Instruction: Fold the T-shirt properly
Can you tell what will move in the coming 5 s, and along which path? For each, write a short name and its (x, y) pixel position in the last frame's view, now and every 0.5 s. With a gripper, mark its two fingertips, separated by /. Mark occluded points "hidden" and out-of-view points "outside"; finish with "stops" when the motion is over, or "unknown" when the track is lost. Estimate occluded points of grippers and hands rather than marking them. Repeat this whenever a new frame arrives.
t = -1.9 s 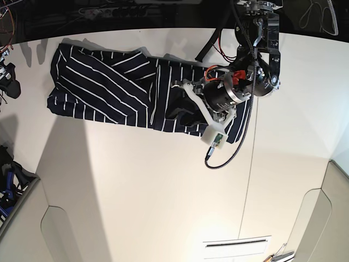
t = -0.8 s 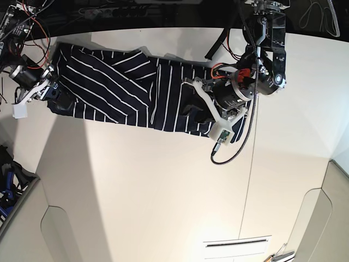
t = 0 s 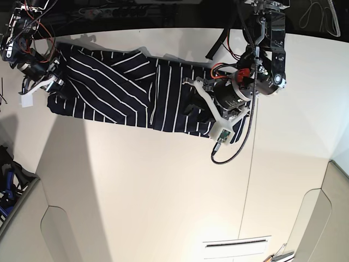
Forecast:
navy T-shirt with white stripes: (140, 94) (140, 94) (140, 94) (140, 95) (134, 96) (122, 97) (110, 99) (113, 104) (136, 105) (153, 104) (159, 102)
robot's left gripper: (194, 118)/(179, 110) (190, 119)/(174, 111) (186, 118)/(171, 109) (183, 116)/(169, 107) (198, 123)/(183, 115) (235, 123)/(221, 117) (235, 95)/(221, 89) (214, 81)/(200, 73) (206, 85)/(193, 78) stops
robot's right gripper: (73, 97)/(73, 97) (51, 107)/(50, 107) (56, 87)/(44, 85) (75, 90)/(65, 86) (74, 86)/(72, 85) (64, 86)/(63, 85) (28, 108)/(27, 108) (41, 127)/(40, 127) (95, 134)/(94, 134) (170, 113)/(168, 115) (221, 73)/(211, 87)

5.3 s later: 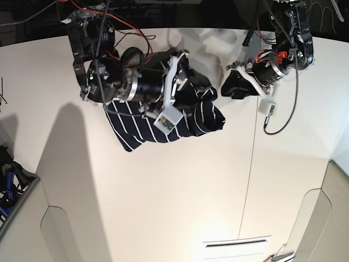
navy T-shirt with white stripes: (160, 102) (160, 102) (160, 102) (160, 101) (161, 102) (162, 102) (162, 102) (166, 105) (171, 111) stops
robot's left gripper: (235, 91)/(224, 88) (243, 97)/(243, 97) (178, 77)/(177, 76) (185, 72)/(185, 71) (206, 79)/(205, 79) (195, 67)/(194, 67) (178, 61)/(178, 61) (190, 86)/(189, 86) (207, 119)/(206, 119) (208, 133)/(208, 133) (219, 138)/(218, 137)
robot's right gripper: (207, 89)/(197, 103) (134, 161)/(134, 161) (131, 164)/(130, 164) (132, 162)/(132, 162) (132, 156)/(132, 156) (132, 159)/(132, 159) (138, 158)/(138, 158) (138, 146)/(138, 146) (141, 129)/(141, 129) (146, 118)/(146, 118) (135, 117)/(135, 117)

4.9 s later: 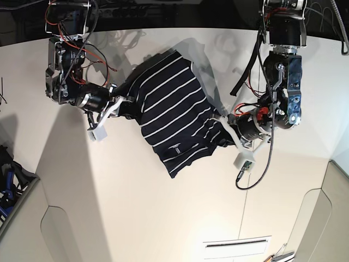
navy T-shirt with white stripes: (173, 112) (173, 112) (173, 112) (173, 112) (173, 115) (172, 118) stops
robot's left gripper: (214, 142)/(214, 142) (215, 100)/(214, 100) (209, 100)/(209, 100) (210, 105)/(209, 104) (212, 121)/(211, 121) (209, 139)/(208, 139) (219, 136)/(219, 136) (245, 103)/(244, 103) (257, 70)/(256, 70) (261, 18)/(260, 18) outside
robot's right gripper: (140, 116)/(140, 116) (122, 118)/(122, 118) (114, 122)/(114, 122) (108, 125)/(106, 125) (125, 115)/(125, 115) (149, 113)/(148, 113) (138, 110)/(138, 110) (114, 92)/(114, 92) (110, 64)/(110, 64) (99, 17)/(99, 17) outside

